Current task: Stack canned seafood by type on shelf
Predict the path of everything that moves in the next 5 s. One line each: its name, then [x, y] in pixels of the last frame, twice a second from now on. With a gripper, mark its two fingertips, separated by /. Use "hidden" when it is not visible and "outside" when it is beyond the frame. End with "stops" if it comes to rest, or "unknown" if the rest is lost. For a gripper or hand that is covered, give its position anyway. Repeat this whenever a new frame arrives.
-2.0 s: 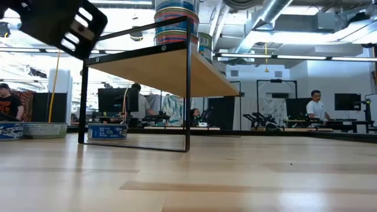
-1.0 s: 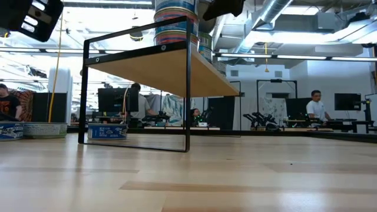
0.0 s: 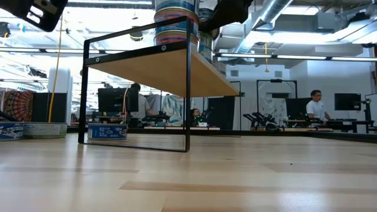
blue tuna can: [204, 25] [251, 64] [299, 103] [338, 134] [343, 135] [345, 135] [345, 135] [316, 138] [267, 143] [234, 147] [218, 147]
robot's left gripper: outside outside outside outside outside [66, 20]/outside [66, 23]/outside [64, 23]/outside [61, 19]/outside [44, 64]/outside [129, 115]/[109, 111]
robot's right gripper: [208, 30]/[211, 21] [212, 26]/[214, 15] [212, 30]/[215, 21] [280, 31]/[286, 33] [315, 96]/[319, 88] [326, 118]/[332, 107] [330, 120]/[338, 107] [330, 133]/[331, 119] [287, 122]/[287, 119] [288, 105]/[282, 108] [294, 150]/[281, 148]

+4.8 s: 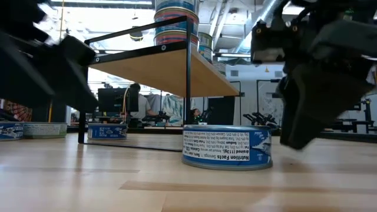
blue tuna can: [227, 147] [203, 148] [194, 148] [194, 148] [179, 126] [166, 106] [172, 111] [178, 116] [180, 117] [193, 118] [204, 118]
robot's left gripper: [99, 107]/[61, 102] [142, 123]/[133, 117] [143, 124]/[134, 119] [161, 151]/[158, 156] [161, 151]/[156, 155] [165, 147]/[163, 149] [163, 139]/[158, 133] [161, 141]/[155, 135] [158, 142]/[151, 137] [178, 119]/[176, 111] [195, 93]/[194, 79]
robot's right gripper: [297, 143]/[286, 141] [265, 124]/[252, 131] [273, 131]/[257, 137] [236, 145]/[228, 146] [200, 96]/[203, 106] [163, 54]/[176, 73] [173, 72]/[183, 85] [170, 51]/[183, 62] [217, 45]/[219, 57] [217, 103]/[228, 100] [212, 99]/[224, 94]

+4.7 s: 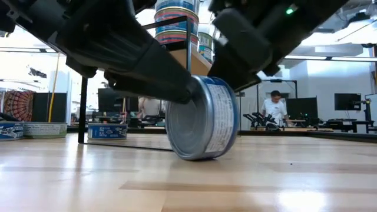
blue tuna can: [202, 118] [206, 118] [210, 118] [214, 118] [216, 117] [218, 117] [212, 117] [209, 117] [212, 117] [218, 123] [228, 136]
robot's left gripper: [192, 99]/[192, 85] [193, 96]/[191, 82] [194, 92]/[197, 78] [183, 101]/[176, 84] [185, 103]/[176, 85] [187, 101]/[171, 86] [213, 85]/[207, 68] [211, 75]/[203, 50] [179, 63]/[158, 34] [144, 79]/[123, 64] [149, 77]/[131, 61]
robot's right gripper: [199, 98]/[213, 97] [221, 62]/[232, 64] [206, 26]/[223, 43] [224, 42]/[237, 57] [238, 58]/[250, 63] [237, 99]/[247, 93] [204, 102]/[213, 92] [225, 26]/[232, 36] [222, 80]/[223, 84] [233, 93]/[230, 94] [234, 94]/[233, 94]

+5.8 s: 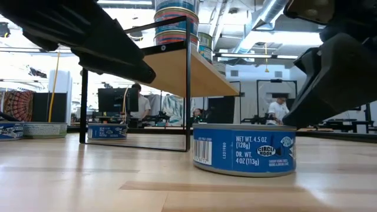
blue tuna can: [244, 150] [244, 150] [259, 118] [301, 120] [319, 120] [312, 120] [305, 113] [297, 91] [255, 21] [231, 2] [207, 20]
robot's left gripper: [156, 77]/[147, 61] [159, 78]/[151, 62] [159, 78]/[151, 62] [180, 89]/[177, 73] [157, 115]/[133, 97] [123, 100]/[79, 84] [110, 61]/[71, 41] [123, 31]/outside outside outside outside
robot's right gripper: [291, 127]/[288, 126] [280, 94]/[278, 94] [303, 147]/[301, 145] [306, 145]/[304, 143] [328, 48]/[312, 56] [319, 94]/[295, 98] [325, 109]/[306, 110] [322, 73]/[307, 79] [262, 5]/[259, 21] outside/[235, 9] [211, 9]/[212, 22]

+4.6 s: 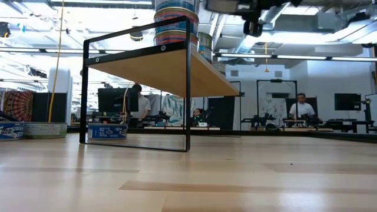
blue tuna can: [227, 1] [201, 25] [200, 27] stops
robot's left gripper: outside outside outside outside outside [42, 72]/[18, 66] [4, 102]/outside [0, 90]/[2, 98] [3, 100]/[2, 110] [6, 109]/[3, 119] [19, 114]/[13, 123]
robot's right gripper: outside/[230, 12] [209, 16]/[210, 29] [205, 25]/[208, 44] [211, 18]/[216, 40] [229, 16]/[233, 36] [238, 29]/[234, 50] outside outside outside outside outside

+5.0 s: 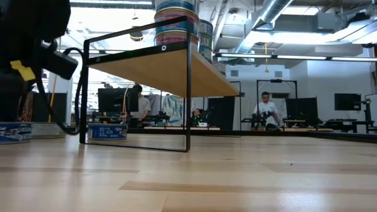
blue albacore tuna can: [9, 132] [16, 135] [21, 137] [21, 137] [21, 137] [18, 137] [16, 138] [15, 138] [17, 138] [37, 140] [55, 142]
wooden shelf with black metal frame: [162, 83] [167, 83] [171, 84] stops
robot's left gripper: [19, 114]/[13, 123] [49, 121]/[42, 127] [39, 114]/[21, 116] [25, 96]/[3, 91] outside outside outside outside outside [36, 113]/[29, 113] [46, 92]/[40, 90]
robot's right gripper: outside outside outside outside outside outside outside outside [243, 47]/[224, 64] outside outside/[254, 15]

